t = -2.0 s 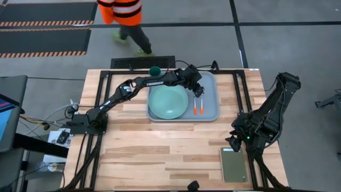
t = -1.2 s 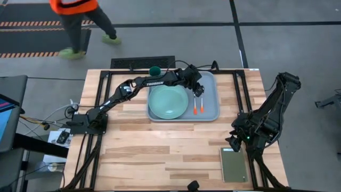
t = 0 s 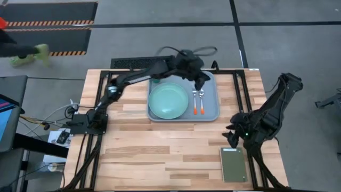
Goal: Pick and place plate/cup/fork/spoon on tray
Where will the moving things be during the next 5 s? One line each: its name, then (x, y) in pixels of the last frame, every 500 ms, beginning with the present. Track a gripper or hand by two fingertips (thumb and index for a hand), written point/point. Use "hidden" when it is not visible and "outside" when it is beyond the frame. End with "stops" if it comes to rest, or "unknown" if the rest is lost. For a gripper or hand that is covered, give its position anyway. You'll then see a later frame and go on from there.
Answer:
robot's left gripper: (209, 78)/(209, 79) (186, 60)/(186, 62) (102, 59)/(101, 61) (105, 68)/(105, 70) (128, 92)/(128, 94) (127, 98)/(126, 99) (124, 98)/(124, 99) (126, 98)/(126, 99) (132, 102)/(132, 103) stops
robot's right gripper: (222, 134)/(226, 127) (219, 111)/(222, 101) (240, 78)/(243, 67) (259, 67)/(260, 60) (252, 76)/(253, 71) (250, 77)/(251, 73) (247, 81)/(248, 75) (234, 98)/(234, 91) (226, 109)/(226, 101) (219, 122)/(218, 113) (217, 120)/(217, 111)

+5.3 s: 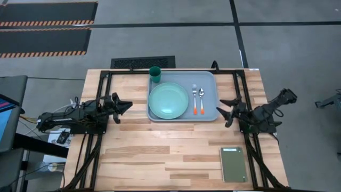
human hand: outside outside outside outside outside outside outside outside (172, 188)/(176, 173) (132, 191)/(134, 180) (134, 190)/(137, 176)
robot's right gripper: (217, 108)/(220, 100) (214, 103)/(217, 96) (229, 102)/(229, 92) (222, 101)/(224, 92) (214, 102)/(217, 95) (213, 105)/(216, 97) stops

